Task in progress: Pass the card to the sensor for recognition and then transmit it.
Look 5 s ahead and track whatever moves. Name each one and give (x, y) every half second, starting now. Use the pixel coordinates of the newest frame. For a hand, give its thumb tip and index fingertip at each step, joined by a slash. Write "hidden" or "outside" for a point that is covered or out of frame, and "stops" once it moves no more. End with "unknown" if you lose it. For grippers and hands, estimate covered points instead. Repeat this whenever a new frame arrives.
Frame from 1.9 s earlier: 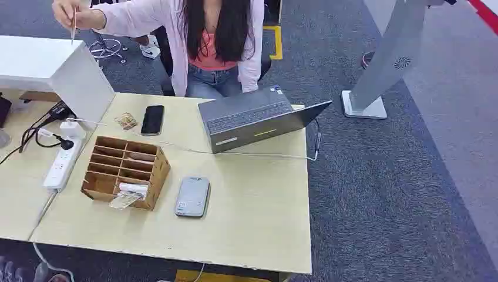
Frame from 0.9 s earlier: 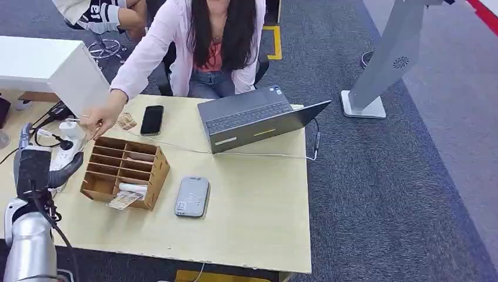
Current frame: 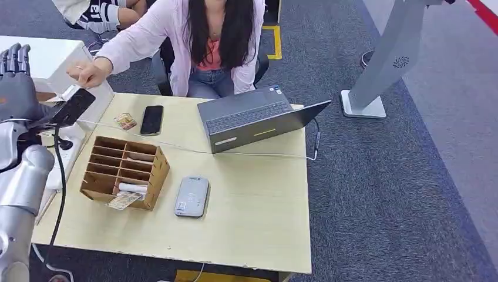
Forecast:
gold patterned card: (72, 88) (54, 83) (65, 87) (75, 91) (125, 115) (167, 138) (184, 157) (192, 173) (190, 181) (187, 177) (169, 145)
left five-fingered robot hand: (61, 104)/(27, 46) (60, 88)/(40, 50) (68, 90)/(57, 66) (75, 93)/(74, 82) (129, 117)/(128, 107) (174, 139)/(175, 132) (186, 159)/(188, 151) (192, 175)/(193, 166) (190, 184)/(190, 174) (188, 180)/(189, 170) (169, 147)/(169, 137)
human hand on the right: (82, 86)/(79, 83) (68, 76)/(62, 69) (127, 100)/(123, 98) (187, 125)/(183, 128) (192, 122)/(189, 126) (197, 120)/(194, 125) stops

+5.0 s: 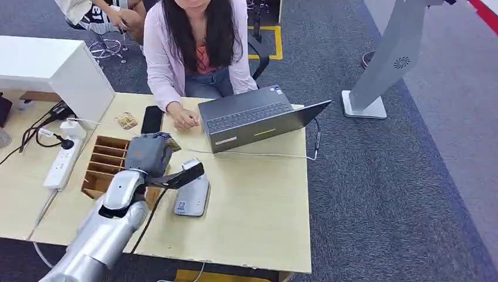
gold patterned card: (169, 145) (118, 91) (86, 73) (129, 86) (158, 105) (184, 126) stops
left five-fingered robot hand: (169, 147)/(169, 137) (117, 94)/(114, 81) (85, 78)/(81, 63) (95, 94)/(86, 57) (120, 135)/(110, 93) (148, 181)/(139, 139) (141, 191)/(132, 148) (134, 201)/(124, 158) (128, 209)/(117, 165) (125, 209)/(112, 165) (122, 209)/(108, 165)
human hand on the right: (198, 119)/(193, 125) (138, 107)/(145, 129) (90, 70)/(87, 81) (123, 82)/(120, 89) (156, 99)/(153, 105) (188, 117)/(186, 122) (180, 112)/(174, 121) (172, 108)/(162, 120) (165, 104)/(151, 118) (160, 105)/(148, 118) (154, 105)/(145, 118)

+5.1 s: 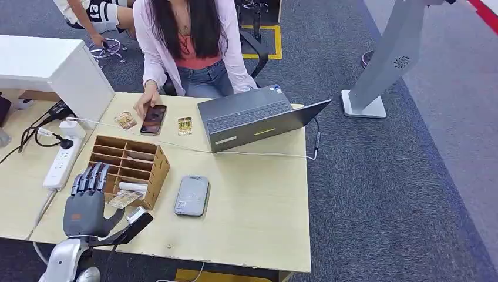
pale gold patterned card: (124, 199) (124, 199) (124, 199) (124, 199) (124, 199) (124, 199) (124, 199) (125, 199) (123, 193) (118, 178) (96, 127)
left five-fingered robot hand: (121, 210)/(107, 165) (124, 209)/(110, 166) (126, 209)/(112, 167) (126, 210)/(113, 167) (126, 210)/(113, 167) (127, 215)/(116, 172) (128, 215)/(118, 174) (125, 207)/(120, 182) (121, 194)/(120, 185) (116, 180)/(113, 169) (93, 129)/(87, 117)
human hand on the right: (153, 105)/(144, 118) (168, 106)/(145, 122) (172, 105)/(147, 122) (170, 103)/(153, 122) (170, 103)/(157, 120) (164, 95)/(153, 111) (165, 95)/(150, 115) (167, 98)/(148, 124) (165, 99)/(145, 127) (160, 99)/(141, 124) (133, 96)/(129, 117)

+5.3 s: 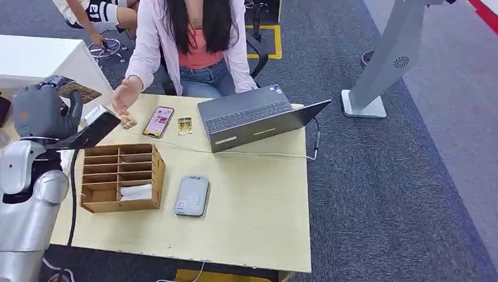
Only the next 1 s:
pale gold patterned card: (79, 92) (34, 45) (76, 55)
left five-fingered robot hand: (75, 93)/(68, 80) (32, 48)/(23, 34) (53, 80)/(21, 28)
human hand on the right: (114, 94)/(121, 113) (51, 53)/(40, 61) (84, 56)/(82, 63)

